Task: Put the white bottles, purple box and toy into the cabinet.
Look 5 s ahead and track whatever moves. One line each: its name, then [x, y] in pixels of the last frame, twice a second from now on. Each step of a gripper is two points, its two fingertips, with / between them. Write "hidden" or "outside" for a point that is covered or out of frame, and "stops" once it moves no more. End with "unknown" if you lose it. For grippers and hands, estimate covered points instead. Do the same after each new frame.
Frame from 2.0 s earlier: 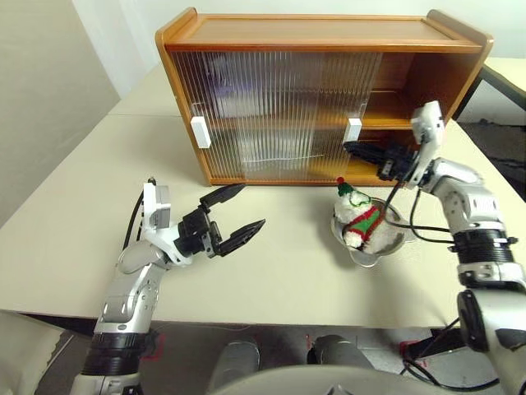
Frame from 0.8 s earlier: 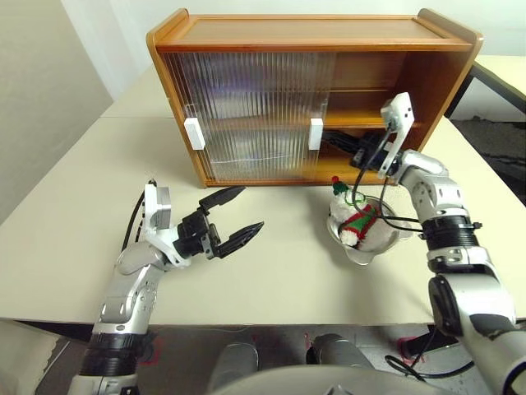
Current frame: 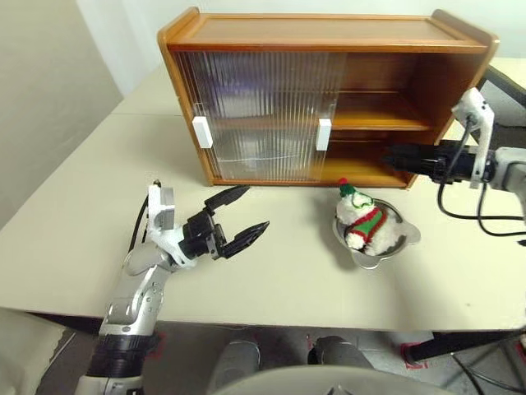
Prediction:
ribbed glass sliding door with white handle: [270, 116] [266, 116] [268, 116] [269, 116] [268, 116] [265, 116] [259, 116] [249, 116] [243, 116] [241, 116] [237, 117]
white plush dog with red and green outfit: [367, 220] [363, 218] [363, 219] [363, 212] [370, 175] [385, 116] [398, 82] [388, 79] [376, 80] [372, 80] [364, 81]
steel bowl with ear handles: [372, 230] [369, 228] [370, 229] [370, 229] [370, 229] [369, 228] [363, 224] [356, 222] [350, 220] stops
right gripper: [387, 150]/[383, 159] [387, 188]/[379, 213] [371, 202]/[363, 223] [361, 201]/[355, 211] [370, 166]/[364, 174] [386, 109]/[381, 115] [404, 74]/[399, 80] [393, 73]/[387, 80] [379, 73]/[372, 78] [376, 73]/[369, 78] [372, 74]/[365, 79]

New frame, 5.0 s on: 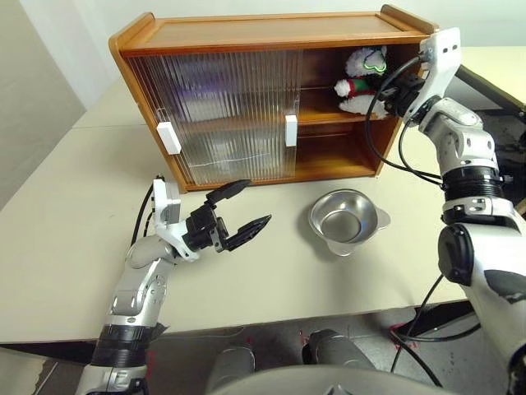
ribbed glass sliding door with white handle: [237, 117] [233, 118] [227, 118] [228, 118] [233, 118] [240, 117] [247, 116] [246, 116] [246, 116] [248, 116] [259, 116]
white plush dog with red and green outfit: [364, 81] [362, 81] [359, 82] [356, 86] [355, 88] [347, 90] [340, 91] [351, 85] [351, 86] [342, 93] [351, 95]
steel bowl with ear handles: [346, 220] [344, 221] [339, 222] [339, 222] [342, 222] [347, 222] [353, 222] [353, 222] [353, 222] [354, 223] [361, 225]
right gripper: [372, 74]/[365, 79] [369, 74]/[362, 80] [362, 74]/[356, 79] [363, 78]/[357, 83] [365, 81]/[358, 86] [356, 81]/[349, 86] [349, 81]/[342, 87] [359, 78]/[351, 83] [373, 73]/[349, 80] [382, 83]/[350, 94] [391, 131]/[378, 155]

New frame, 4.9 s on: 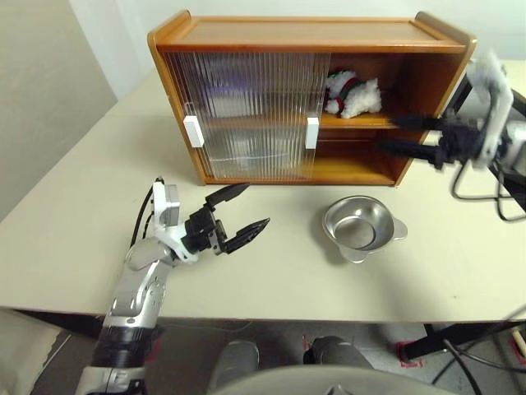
steel bowl with ear handles: [361, 225] [360, 225] [358, 225] [353, 223] [353, 209] [354, 185] [356, 160] [350, 154] stops
right gripper: [390, 120]/[376, 146] [395, 176]/[388, 190] [395, 222]/[394, 225] [387, 216]/[387, 219] [386, 201]/[386, 204] [387, 177]/[386, 181] [389, 154]/[387, 157] [380, 151]/[378, 154] [369, 153]/[367, 157] [350, 164]/[348, 168] [312, 164]/[311, 166]

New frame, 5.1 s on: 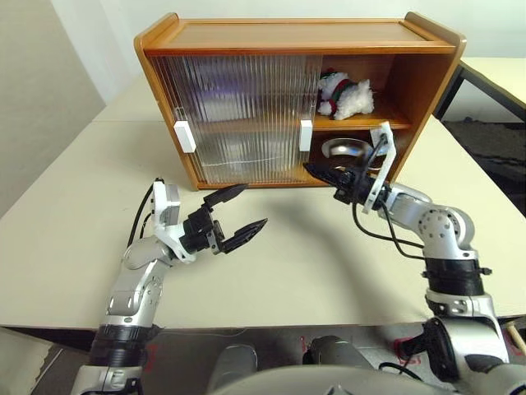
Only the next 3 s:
ribbed glass sliding door with white handle: [252, 118] [256, 118] [264, 117] [307, 116] [337, 116] [348, 115] [360, 114]
left gripper: [247, 184]/[268, 219] [244, 184]/[265, 218] [244, 184]/[265, 218] [247, 182]/[267, 216] [247, 182]/[268, 216] [240, 182]/[261, 215] [233, 182]/[253, 214]
right gripper: [304, 163]/[302, 165] [285, 137]/[284, 141] [297, 126]/[295, 129] [339, 118]/[338, 121] [372, 117]/[371, 120] [379, 116]/[377, 120] [386, 116]/[383, 120]

